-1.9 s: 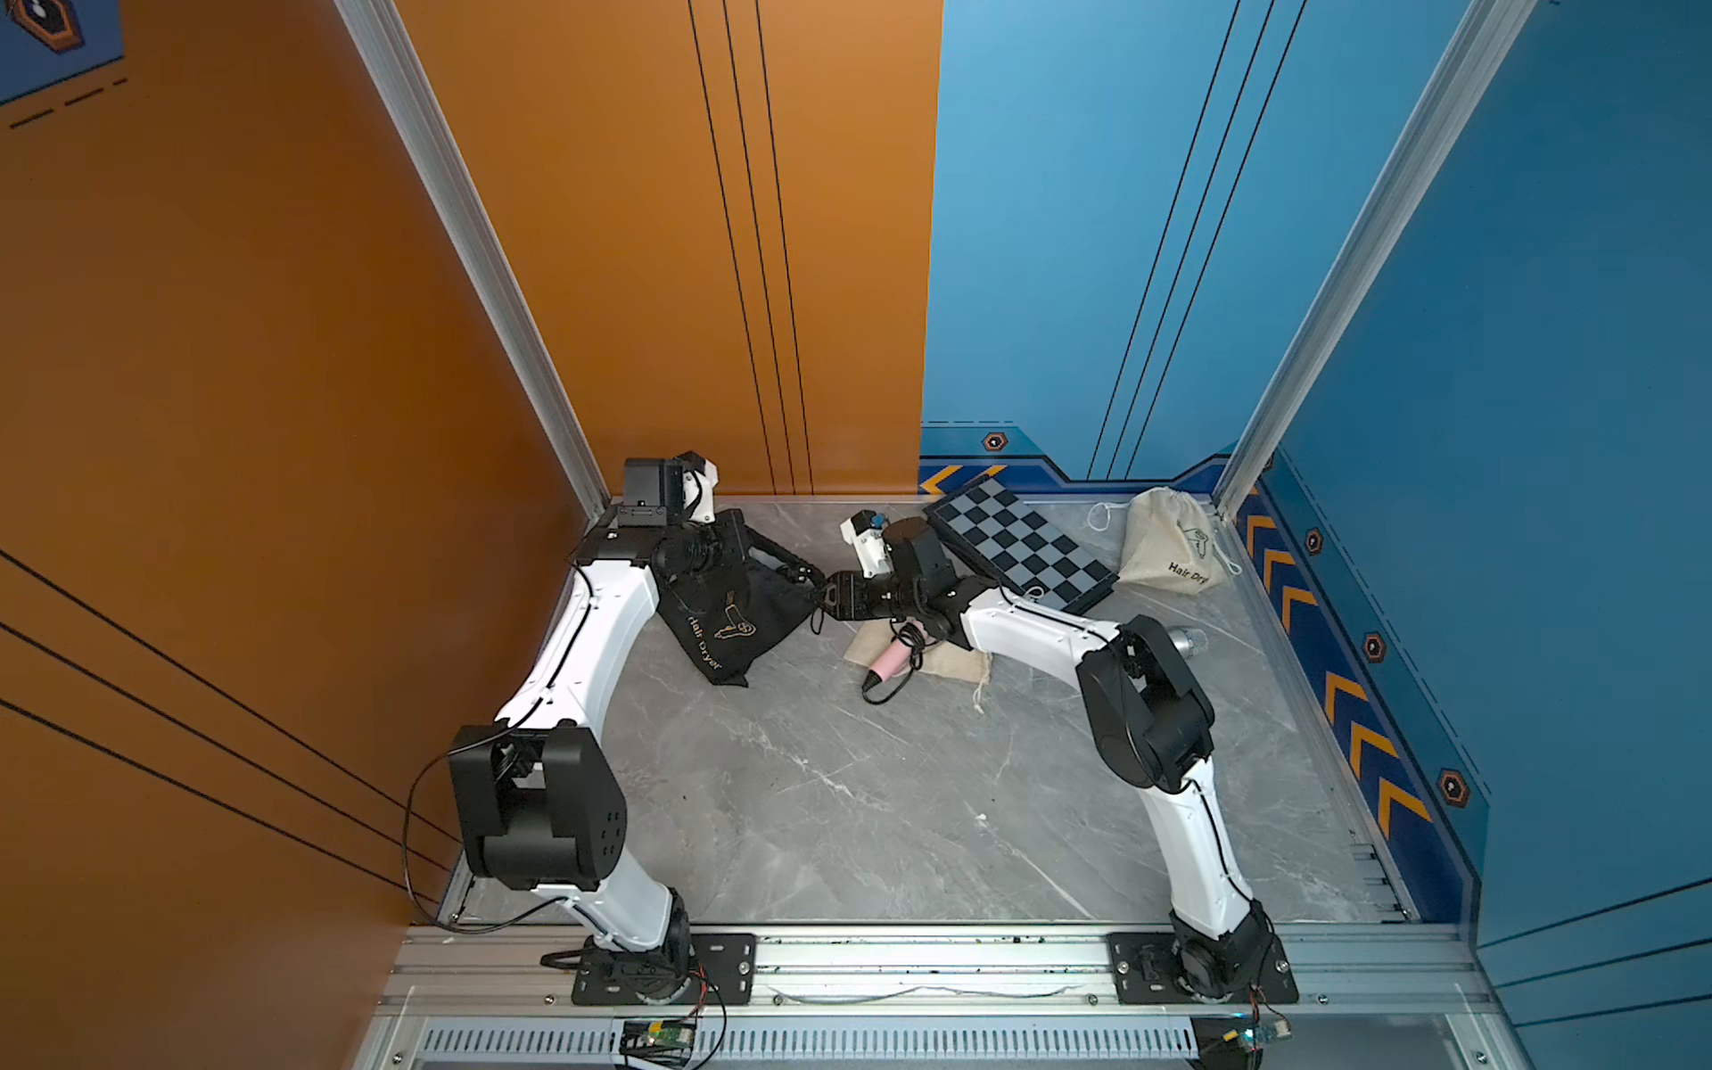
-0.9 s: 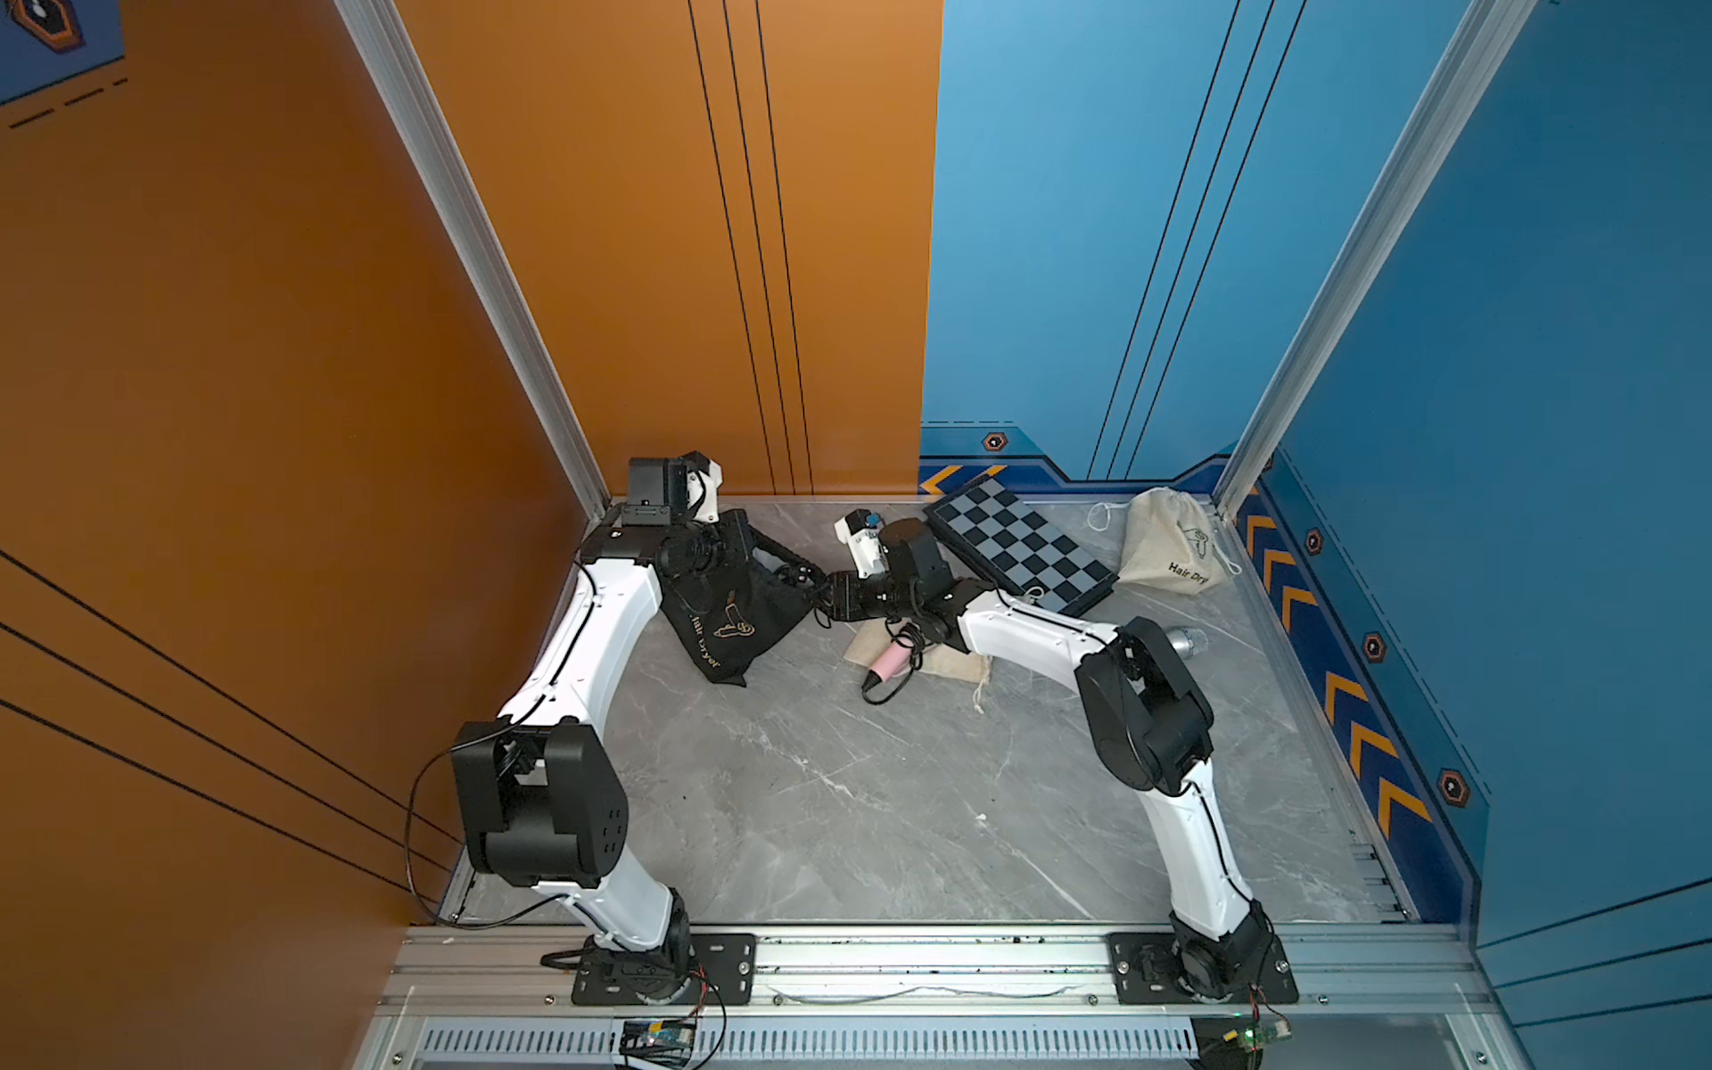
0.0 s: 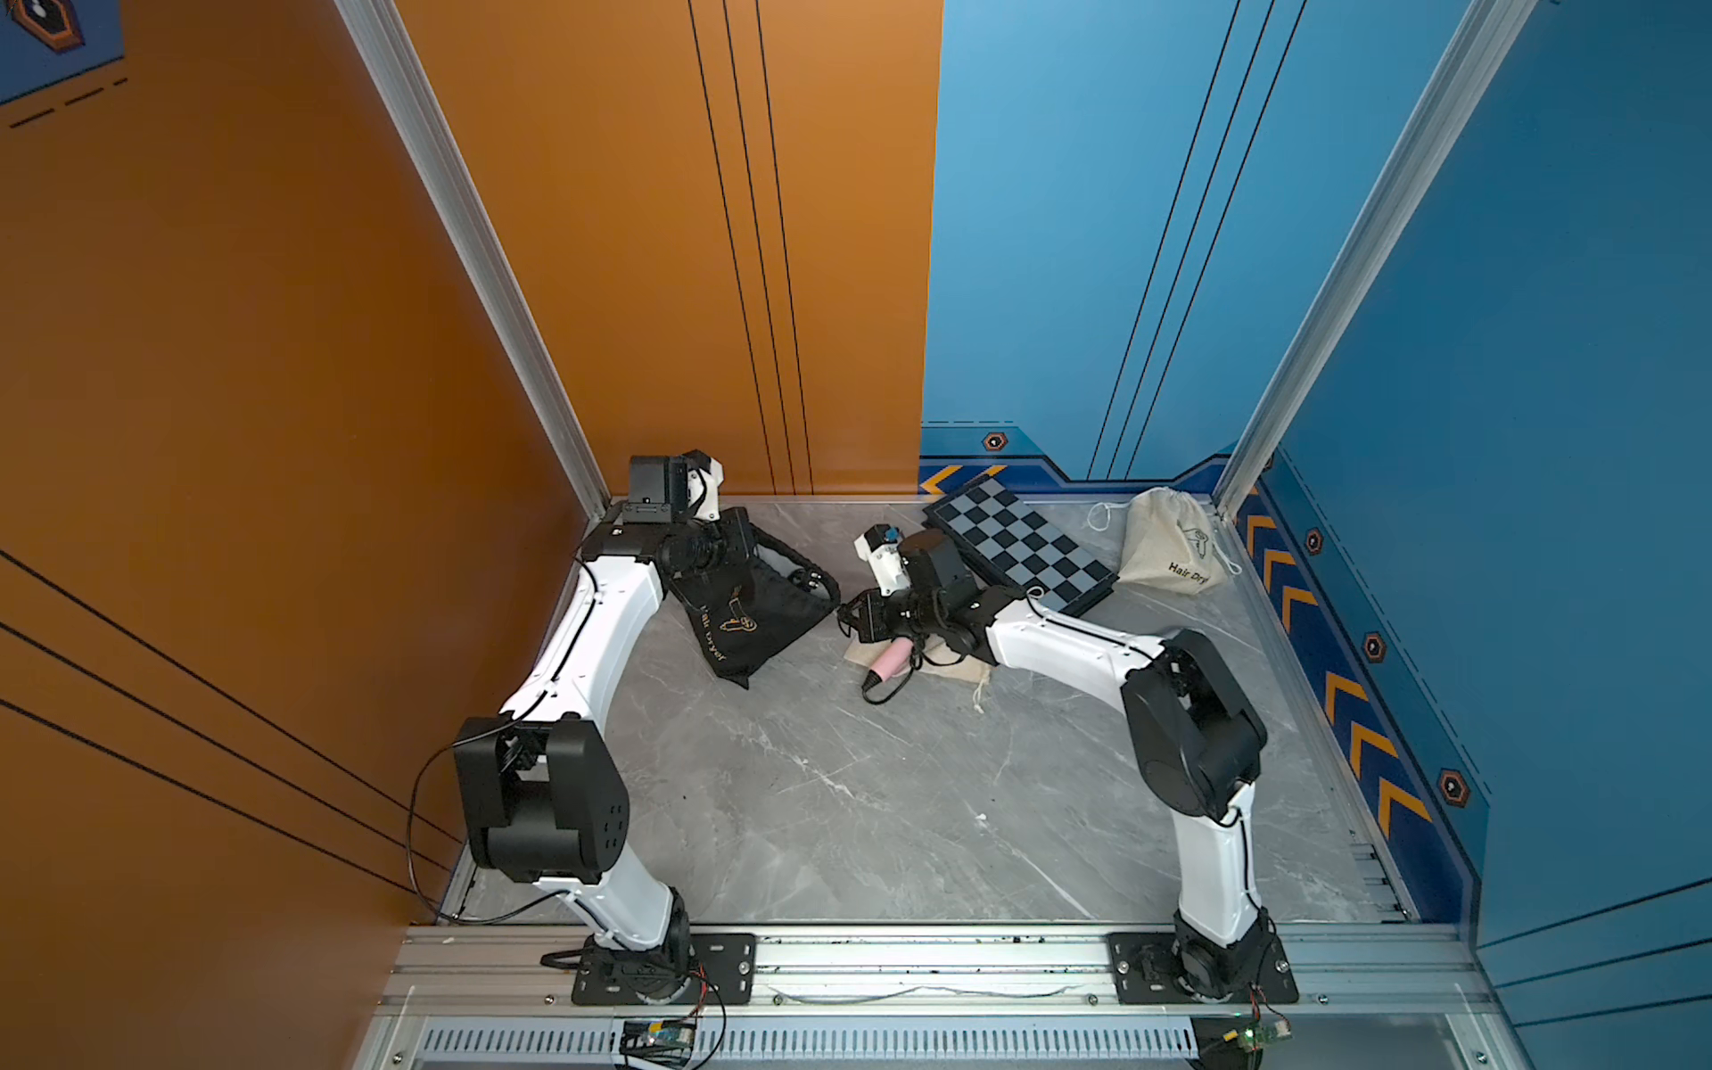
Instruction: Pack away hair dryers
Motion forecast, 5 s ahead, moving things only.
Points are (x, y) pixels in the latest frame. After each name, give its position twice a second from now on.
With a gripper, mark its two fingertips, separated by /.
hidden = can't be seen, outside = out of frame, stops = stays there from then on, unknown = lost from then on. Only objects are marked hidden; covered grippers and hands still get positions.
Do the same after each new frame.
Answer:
black drawstring bag: (752, 602) (808, 613) (813, 603) (815, 593) (827, 606) (839, 623) stops
robot's left gripper: (754, 539)/(755, 539) (758, 547)/(759, 547) (769, 535)/(770, 535) (763, 504)/(764, 503) (786, 592)/(787, 591) (772, 611)/(787, 604) (746, 599)/(784, 578) (731, 636)/(749, 602) (731, 648)/(729, 611) (752, 635)/(741, 601) (749, 631)/(736, 599)
robot's right gripper: (841, 614)/(842, 614) (870, 606)/(871, 606) (883, 578)/(884, 578) (874, 502)/(875, 501) (878, 543)/(880, 543) (876, 576)/(877, 575) (860, 609)/(861, 607) stops

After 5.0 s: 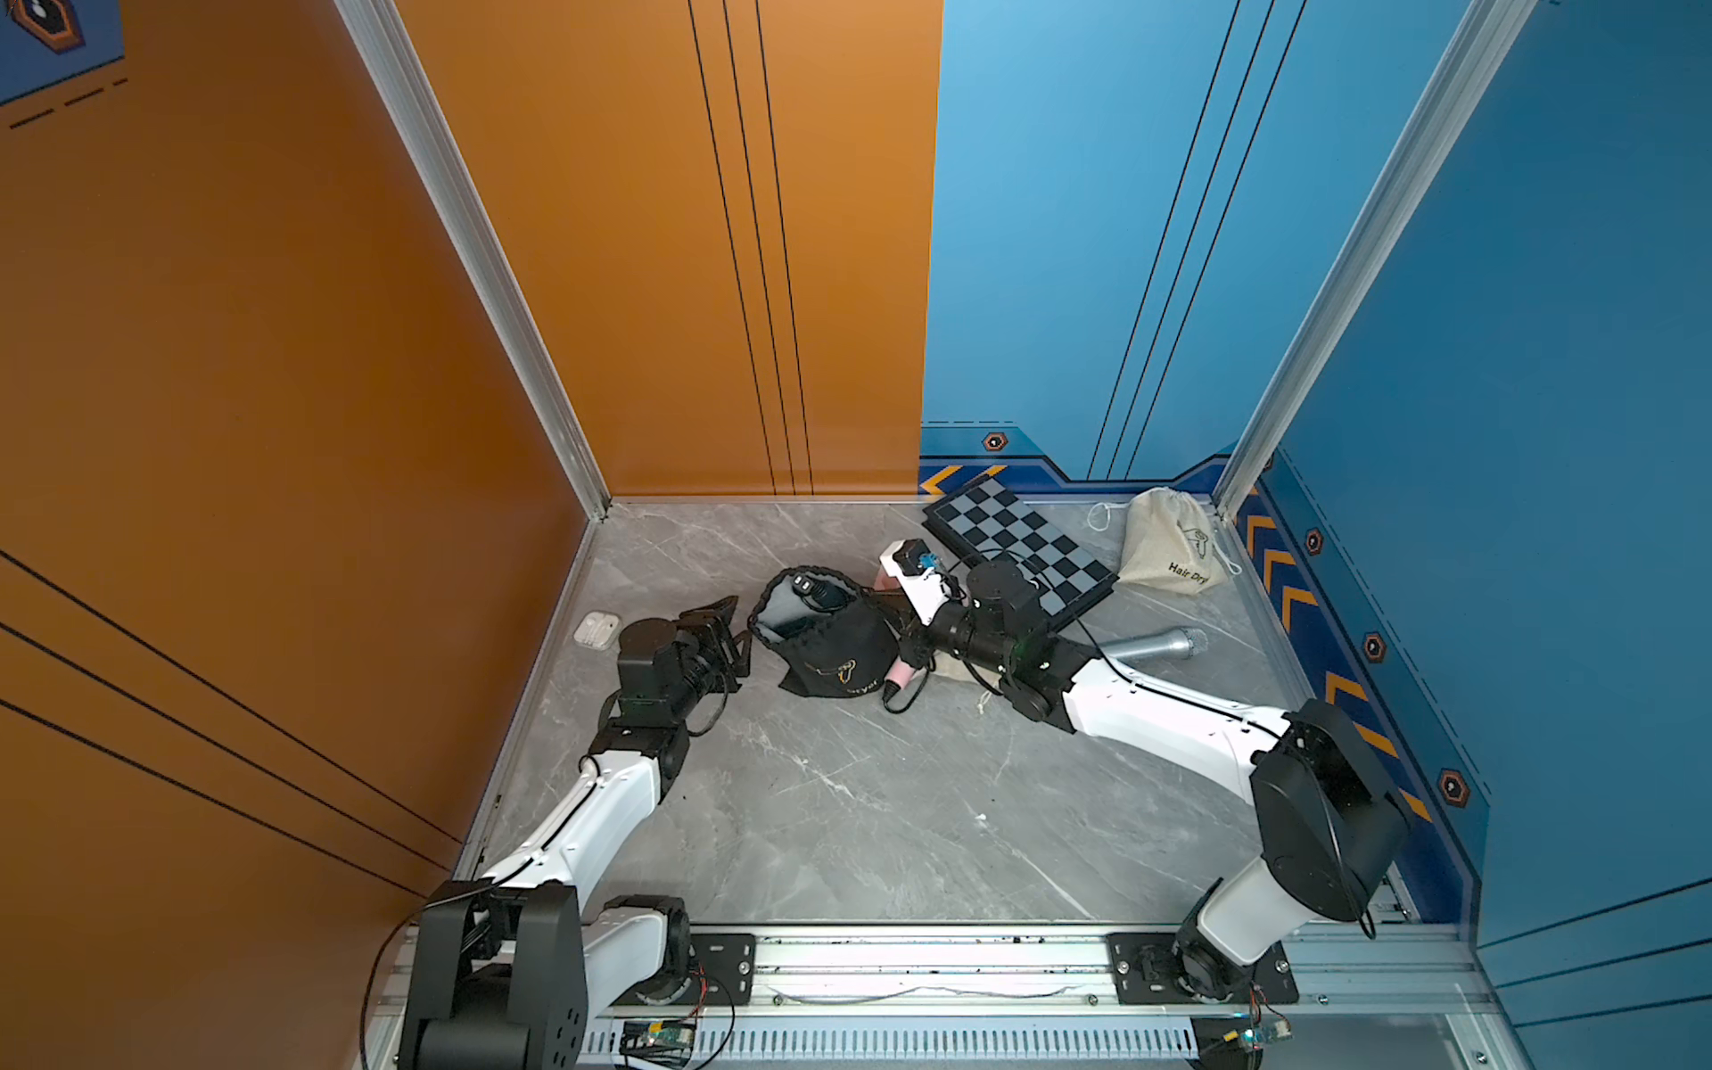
robot's left gripper: (749, 630)/(736, 598) (749, 626)/(737, 597) (748, 636)/(734, 606) (760, 634)/(746, 603) (750, 625)/(736, 595) (736, 611)/(720, 583) (744, 648)/(733, 618) (743, 644)/(752, 624) (758, 646)/(770, 630) (761, 627)/(776, 612) (761, 620)/(775, 607)

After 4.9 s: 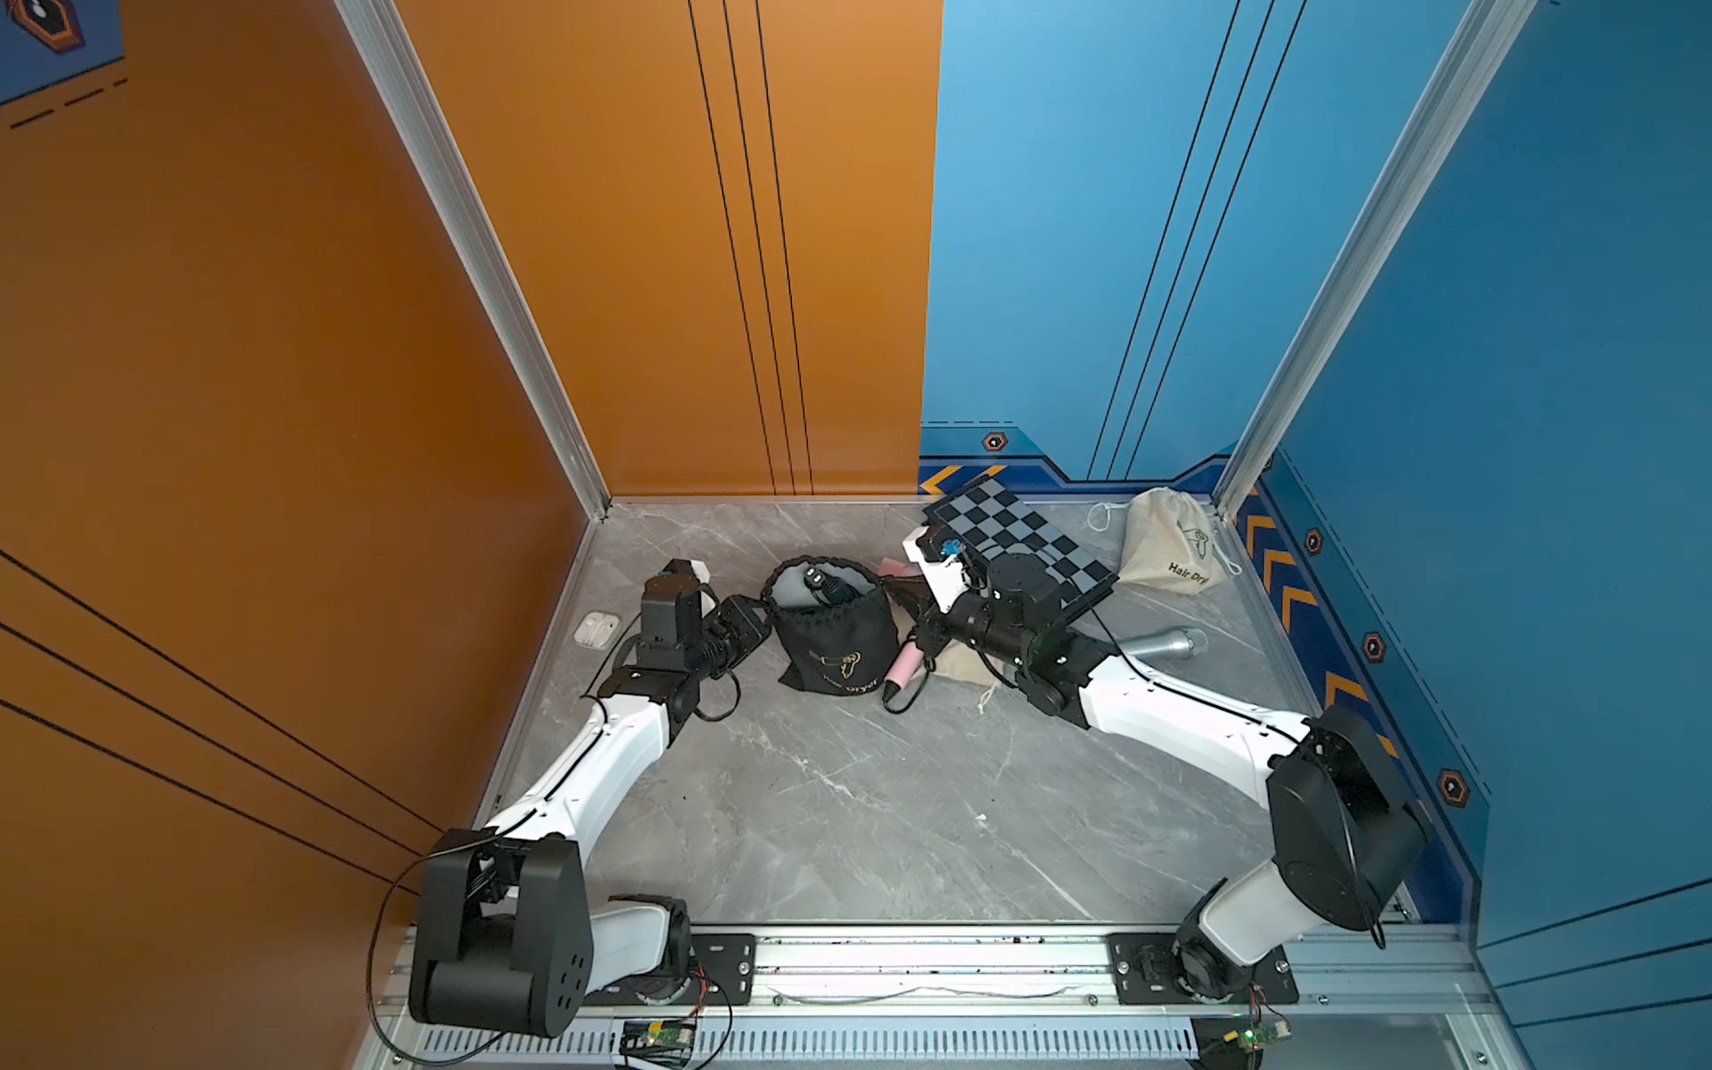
black drawstring bag: (832, 629) (832, 629) (832, 629) (832, 629) (819, 634) (803, 605) (792, 610) (796, 562) (795, 535) stops
robot's left gripper: (761, 620)/(774, 607) (759, 604)/(766, 598) (758, 597)/(759, 596) (706, 580)/(707, 579) (641, 574)/(642, 573) (593, 565)/(593, 564) (564, 575)/(564, 574) (576, 522)/(577, 520) (608, 482)/(608, 481) (611, 471)/(612, 470) (625, 479)/(625, 478)
robot's right gripper: (887, 586)/(889, 584) (886, 587)/(887, 586) (886, 587)/(887, 586) (887, 584)/(888, 583) (914, 570)/(915, 569) (948, 533)/(949, 532) (957, 510)/(959, 510) (945, 460)/(946, 460) (930, 420)/(931, 420) (929, 426)/(930, 426) (932, 441)/(934, 440)

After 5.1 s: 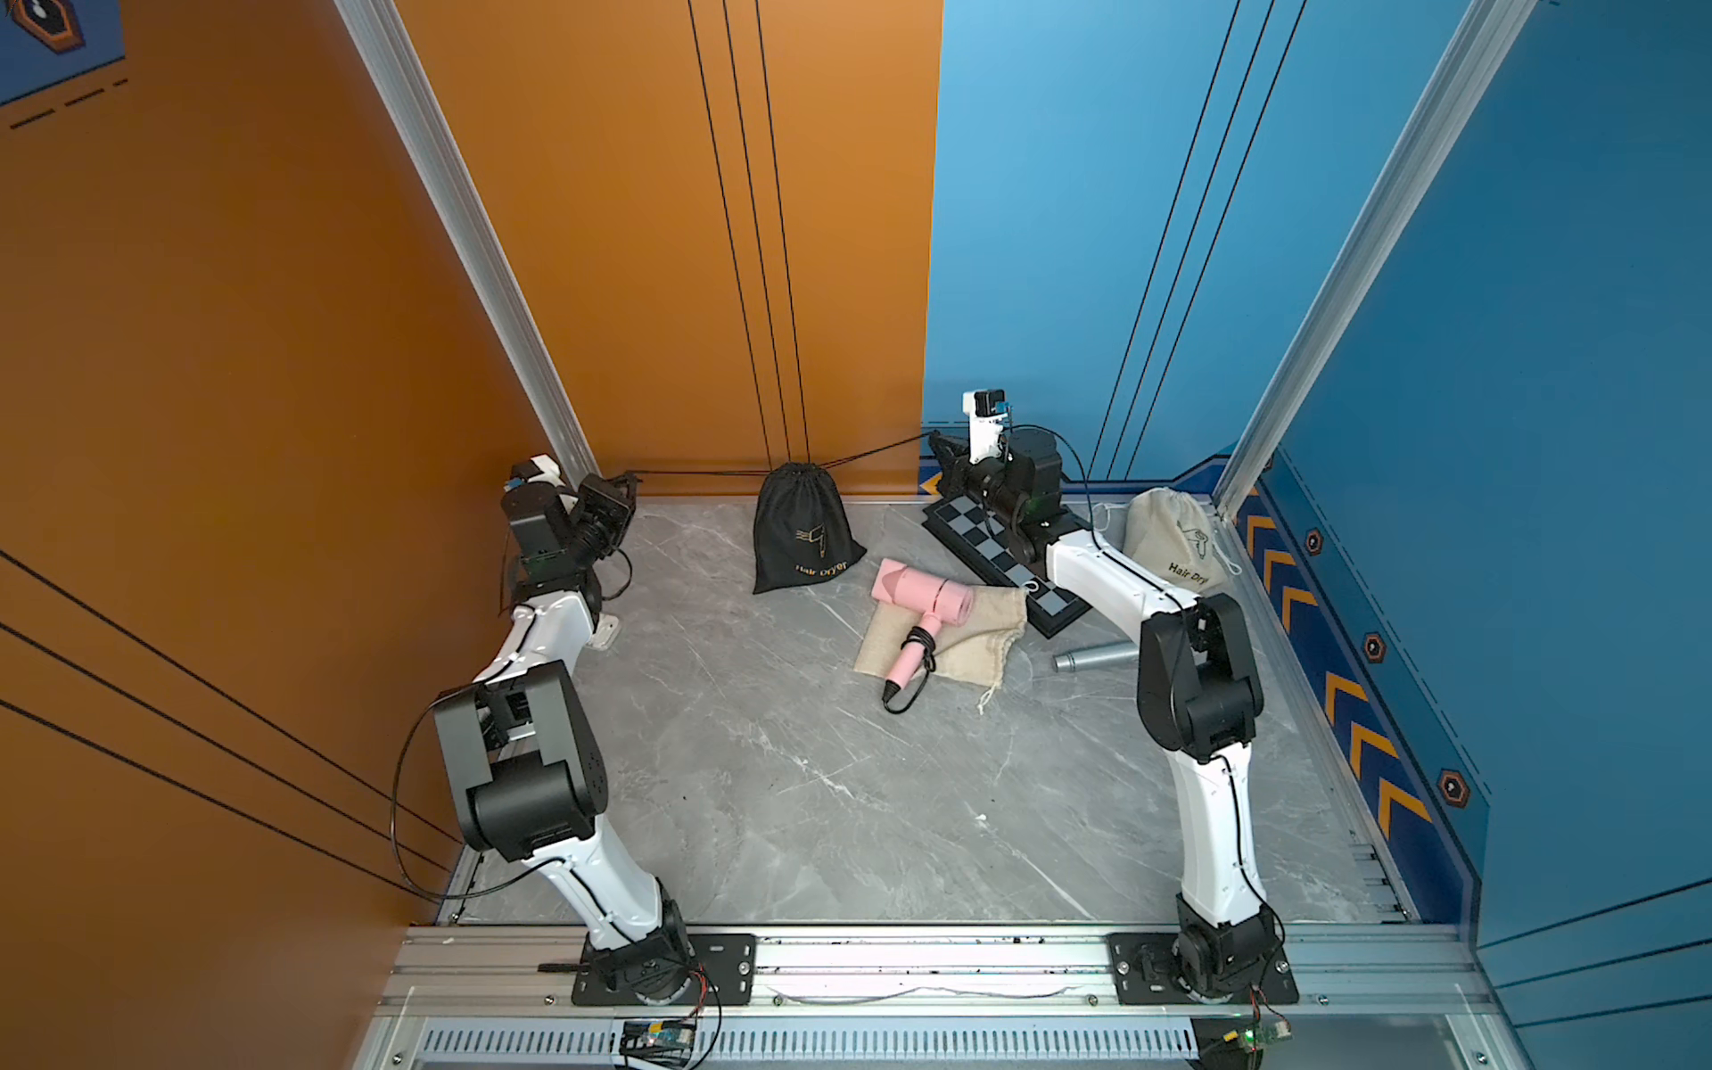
black drawstring bag: (805, 530) (803, 524) (786, 524) (808, 574) (816, 594) stops
robot's left gripper: (631, 478)/(631, 476) (647, 503)/(647, 502) (640, 534)/(640, 533) (630, 556)/(631, 554) (615, 584)/(635, 535) (749, 553)/(810, 540) (789, 566)/(852, 566) (779, 573)/(837, 564) stops
robot's right gripper: (933, 438)/(934, 438) (923, 463)/(924, 462) (856, 481)/(857, 480) (834, 487)/(835, 486) (843, 487)/(875, 485) (984, 490)/(1023, 499) (953, 615)/(991, 628) (893, 629)/(932, 642) (883, 650)/(922, 658) stops

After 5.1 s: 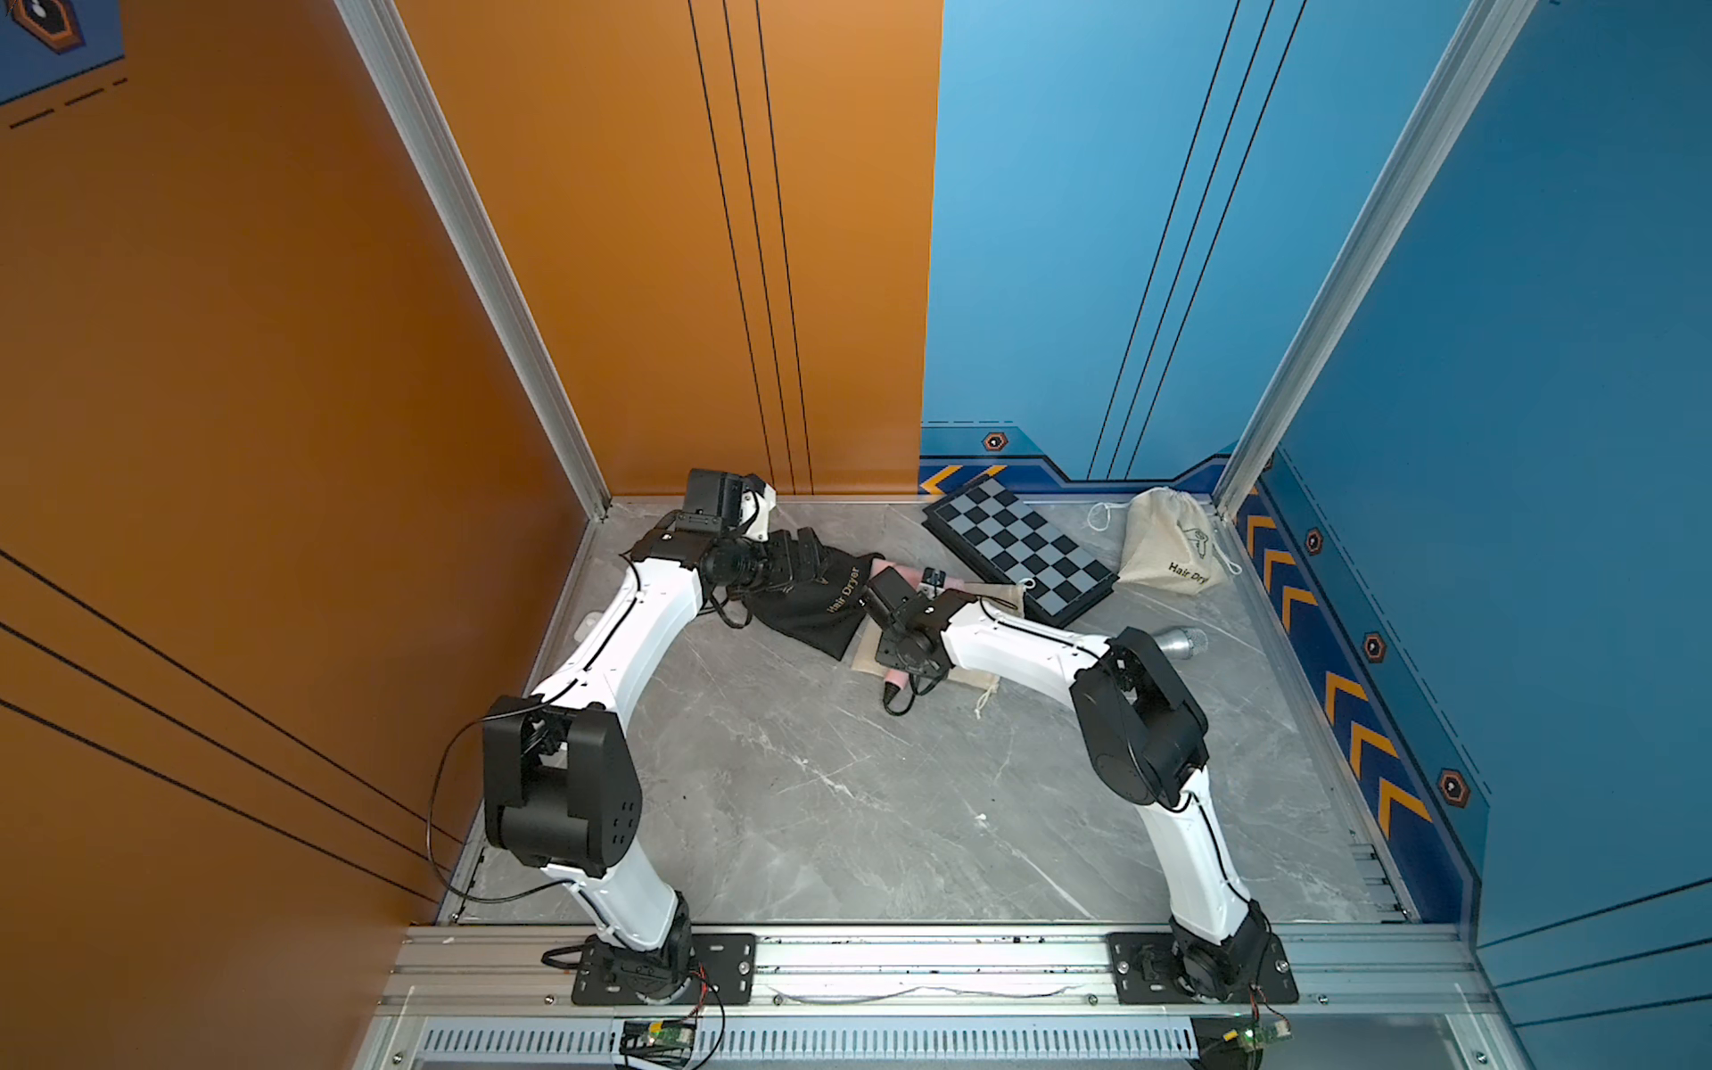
pink hair dryer: (915, 618) (917, 627) (917, 645) stops
robot's left gripper: (775, 575)/(829, 559) (764, 566)/(817, 549) (766, 562)/(819, 545) (769, 568)/(820, 549) (767, 583)/(818, 562) (767, 578)/(819, 558) (769, 573)/(820, 553) (791, 538)/(838, 525) (806, 551)/(851, 538) stops
robot's right gripper: (897, 651)/(922, 658) (918, 626)/(942, 630) (934, 633)/(957, 634) (889, 672)/(945, 686) (883, 700)/(933, 717) (895, 703)/(928, 714) (924, 700)/(947, 703) (947, 681)/(970, 677) (952, 707)/(973, 702) (942, 717)/(965, 711) (924, 698)/(966, 686)

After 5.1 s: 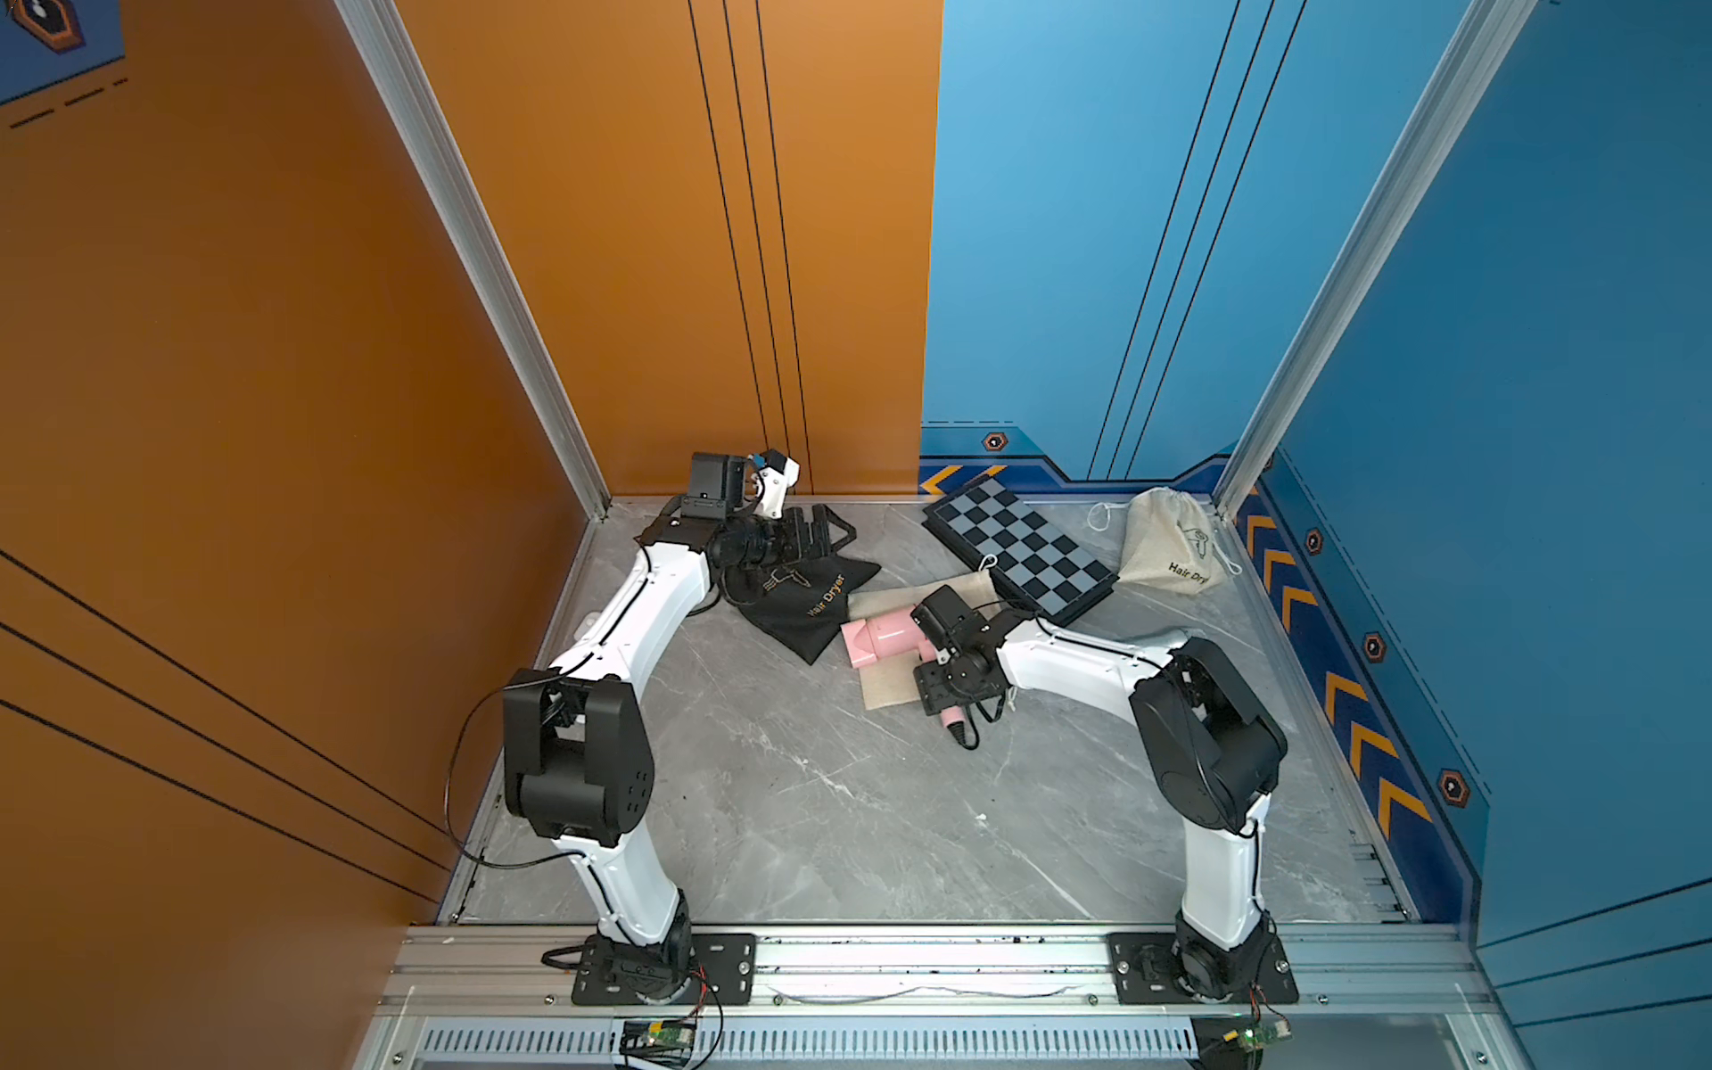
pink hair dryer: (912, 655) (912, 655) (926, 642) (926, 615) (926, 591) (917, 581) (909, 570) (906, 556) (911, 534) (907, 527) (909, 516)
robot's left gripper: (810, 546)/(855, 534) (816, 547)/(861, 535) (813, 539)/(858, 527) (840, 536)/(877, 533) (878, 548)/(902, 567) (897, 538)/(918, 566) (900, 538)/(917, 557) (903, 534)/(922, 552) (910, 505)/(934, 524) (904, 495)/(935, 512) (905, 479)/(936, 499)
robot's right gripper: (927, 698)/(969, 686) (932, 687)/(950, 682) (948, 674)/(971, 664) (958, 649)/(980, 632) (960, 619)/(981, 598) (949, 599)/(969, 576) (939, 592)/(957, 567) (941, 587)/(960, 563) (927, 558)/(953, 549) (908, 535)/(930, 542) (908, 550)/(948, 556)

